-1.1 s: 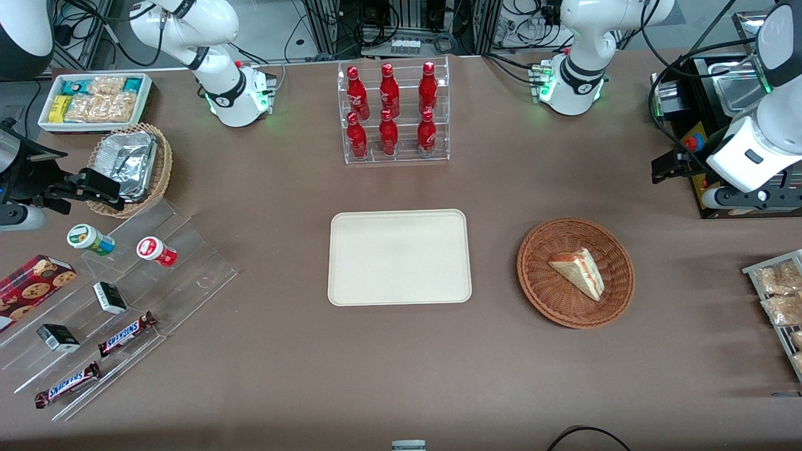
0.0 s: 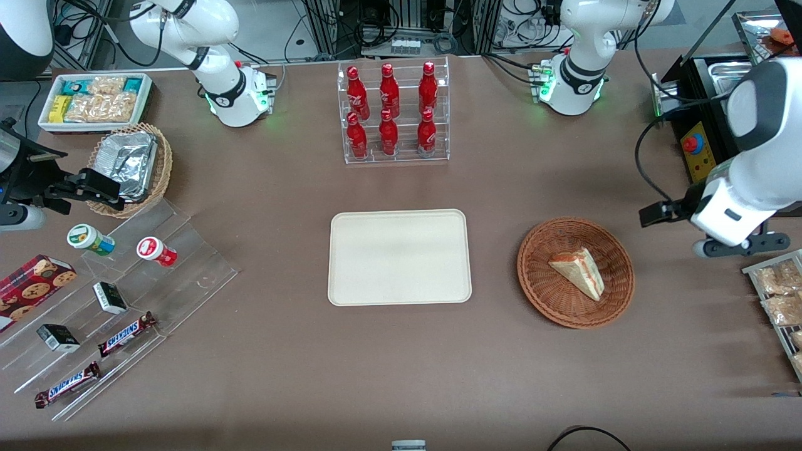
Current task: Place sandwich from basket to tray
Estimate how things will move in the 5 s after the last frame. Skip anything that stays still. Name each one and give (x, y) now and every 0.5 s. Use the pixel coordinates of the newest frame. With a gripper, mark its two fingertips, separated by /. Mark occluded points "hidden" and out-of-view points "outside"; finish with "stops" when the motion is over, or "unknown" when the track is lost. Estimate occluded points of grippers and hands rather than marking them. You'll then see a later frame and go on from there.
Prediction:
triangular sandwich: (579, 272) (579, 272) (579, 272) (579, 272) (579, 272) (579, 272) (579, 272) (574, 271) (552, 266) (526, 262) (447, 260)
gripper: (644, 223)/(688, 217) (613, 255)/(648, 240) (583, 270)/(611, 249) (574, 268)/(598, 245) (563, 265)/(586, 243) (569, 270)/(591, 247) (573, 274)/(593, 252) (579, 270)/(586, 263) (588, 257)/(592, 253) (526, 250)/(532, 247) (439, 241)/(445, 240)

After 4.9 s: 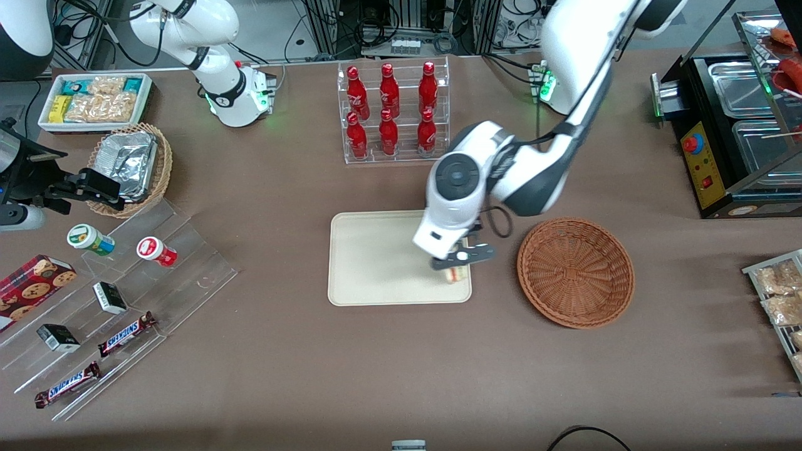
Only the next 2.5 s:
triangular sandwich: (452, 259) (416, 261) (406, 262) stops
gripper: (448, 242)/(454, 240) (410, 245)/(416, 244) (405, 249)/(410, 249) (395, 249)/(419, 249) (453, 231)/(496, 223) (545, 218)/(594, 212)

